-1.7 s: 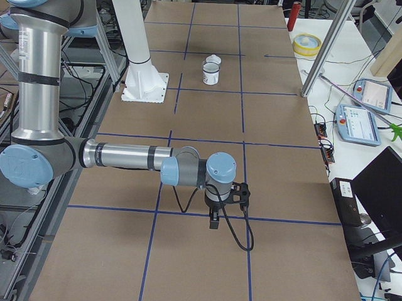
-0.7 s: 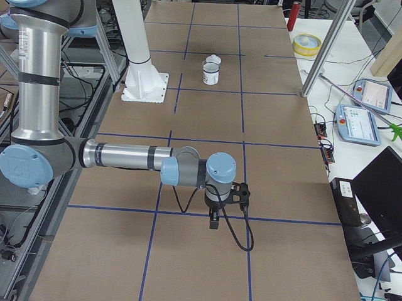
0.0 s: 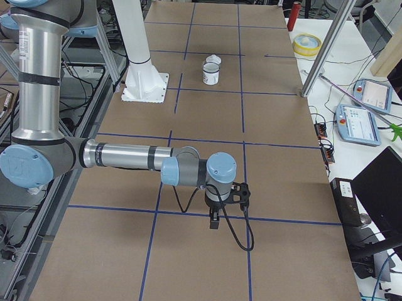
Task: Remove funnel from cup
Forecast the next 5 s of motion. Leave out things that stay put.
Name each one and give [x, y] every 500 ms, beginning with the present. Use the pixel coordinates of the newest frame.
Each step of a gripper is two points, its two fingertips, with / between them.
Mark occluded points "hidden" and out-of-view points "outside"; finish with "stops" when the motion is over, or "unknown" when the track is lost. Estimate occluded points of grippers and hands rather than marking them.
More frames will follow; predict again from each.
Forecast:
clear funnel: [211, 69] [211, 69] [211, 69] [211, 69] [211, 69] [211, 69] [211, 69] [217, 58] [224, 47] [237, 45] [253, 50]
robot's left gripper: outside [240, 23]/[241, 26] [225, 46]/[229, 52] [214, 62]/[218, 70] [213, 68]/[215, 73] [211, 70]/[213, 74] [211, 73]/[211, 73] [210, 68]/[210, 69] [221, 49]/[222, 49] [247, 39]/[248, 39] [268, 43]/[268, 42]

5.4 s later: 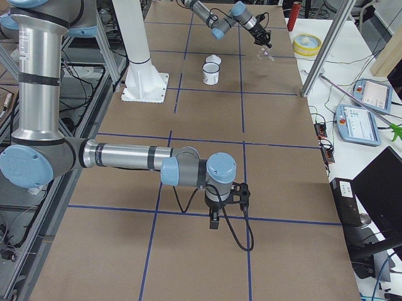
robot's left gripper: [268, 50]/[269, 50] [268, 53]/[268, 53] [267, 55]/[267, 55] [263, 58]/[268, 55] [256, 53]/[265, 48] [241, 42]/[245, 44] [222, 46]/[222, 51] [212, 54]/[212, 61] [211, 55]/[211, 62] stops

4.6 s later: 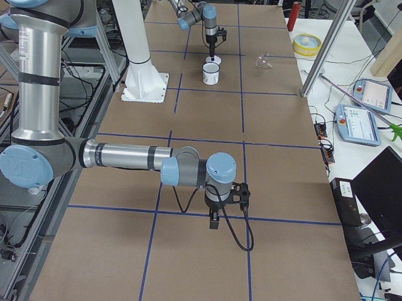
robot's left gripper: [212, 56]/[211, 63] [212, 58]/[211, 62] [212, 57]/[212, 61] [213, 56]/[213, 60] [213, 57]/[213, 60] [214, 54]/[214, 57] [216, 48]/[217, 51] [215, 55]/[216, 58] [211, 61]/[212, 64] stops

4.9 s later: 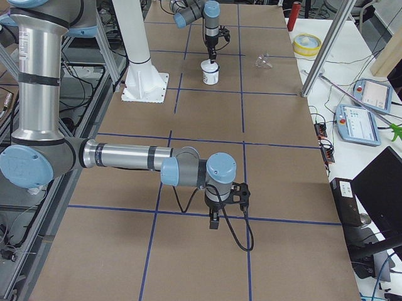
robot's left gripper: [209, 62]/[210, 65] [209, 63]/[210, 66] [210, 62]/[211, 66] [212, 61]/[214, 64] [213, 62]/[215, 65] [213, 62]/[215, 66] [213, 56]/[216, 64] [225, 35]/[225, 42] [236, 6]/[233, 12] outside outside

